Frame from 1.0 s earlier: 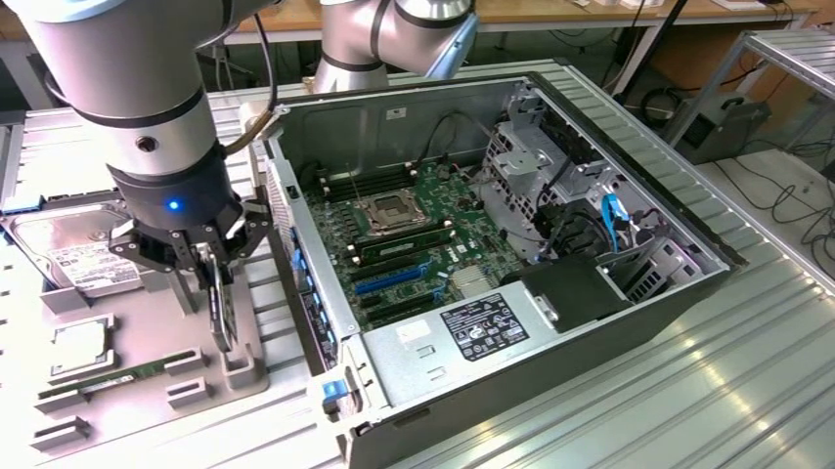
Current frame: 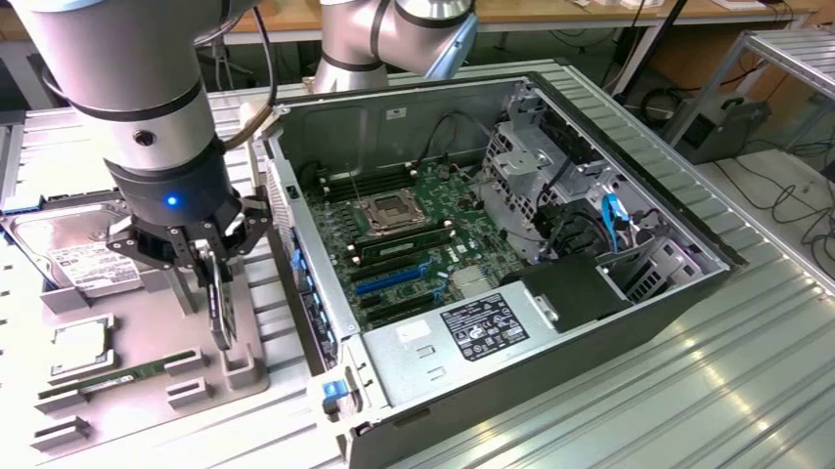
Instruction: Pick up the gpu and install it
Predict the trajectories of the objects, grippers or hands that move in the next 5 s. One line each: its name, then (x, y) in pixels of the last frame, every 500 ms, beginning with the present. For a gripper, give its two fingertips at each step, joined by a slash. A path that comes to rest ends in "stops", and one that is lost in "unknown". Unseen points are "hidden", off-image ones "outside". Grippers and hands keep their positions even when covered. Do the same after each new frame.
graphics card: (219, 300) (219, 298) (219, 297) (218, 296) (218, 295) (216, 290) (213, 283) (203, 248) (199, 231) (197, 225) (195, 219)
gripper: (226, 273)/(209, 276) (226, 272)/(208, 275) (225, 271)/(208, 274) (225, 269)/(207, 273) (225, 268)/(207, 272) (224, 267)/(207, 271) (222, 259)/(204, 262) (211, 224)/(191, 228) (204, 202)/(182, 206) (202, 197)/(180, 201) (200, 192)/(179, 195)

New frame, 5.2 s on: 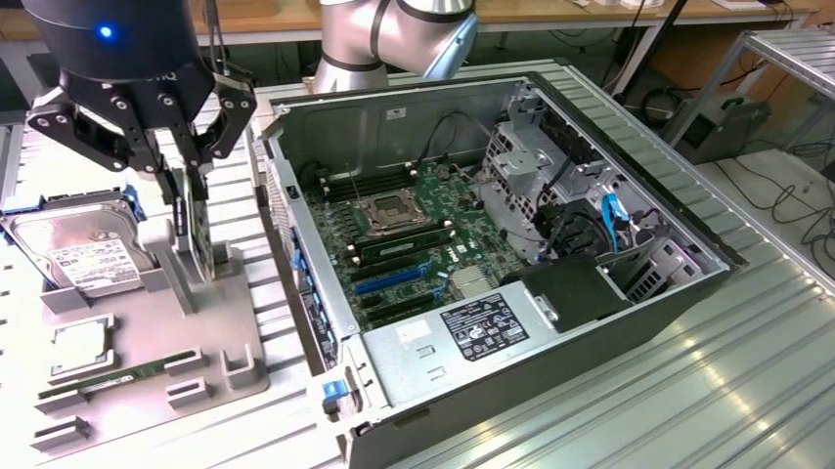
graphics card: (194, 216) (193, 211) (191, 207) (189, 202) (194, 200) (198, 198) (202, 195) (207, 193) (214, 191) (222, 188) (230, 186)
gripper: (200, 190)/(178, 193) (198, 184)/(175, 187) (196, 178)/(173, 181) (194, 173)/(171, 176) (194, 172)/(171, 176) (198, 172)/(175, 175) (207, 170)/(184, 173) (215, 169)/(192, 172) (223, 168)/(201, 171) (232, 166)/(210, 169) (240, 165)/(218, 168)

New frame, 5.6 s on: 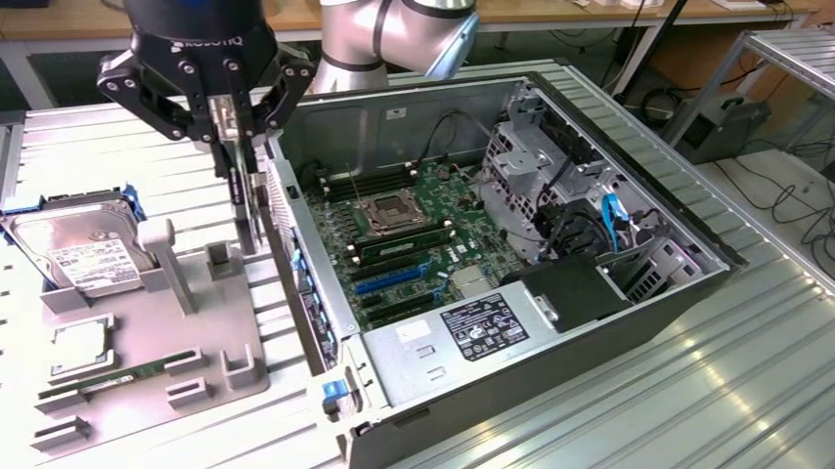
graphics card: (241, 184) (250, 182) (259, 180) (269, 179) (277, 178) (286, 177) (295, 178) (304, 178) (313, 178) (323, 179) (333, 180)
gripper: (251, 163)/(230, 166) (261, 161)/(240, 164) (269, 160)/(248, 163) (278, 159)/(257, 161) (286, 157)/(266, 160) (294, 156)/(274, 159) (302, 156)/(283, 159) (310, 157)/(291, 160) (319, 158)/(300, 160) (329, 158)/(311, 161) (339, 159)/(321, 161)

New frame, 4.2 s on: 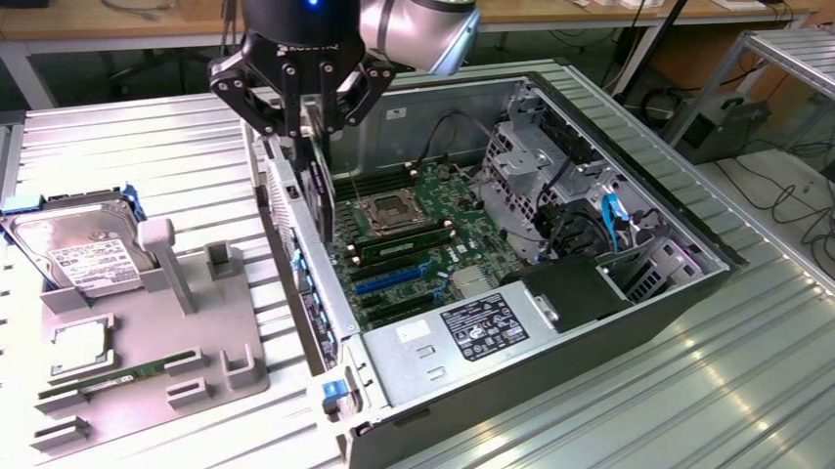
graphics card: (317, 179) (327, 179) (337, 180) (347, 181) (357, 181) (367, 181) (378, 181) (388, 181) (399, 182) (407, 184) (415, 185)
gripper: (323, 158)/(305, 160) (333, 159)/(315, 161) (342, 159)/(324, 162) (350, 160)/(333, 163) (359, 161)/(341, 164) (368, 162)/(351, 165) (379, 163)/(362, 165) (389, 164)/(373, 166) (398, 164)/(382, 167) (405, 165)/(390, 168) (412, 167)/(397, 169)

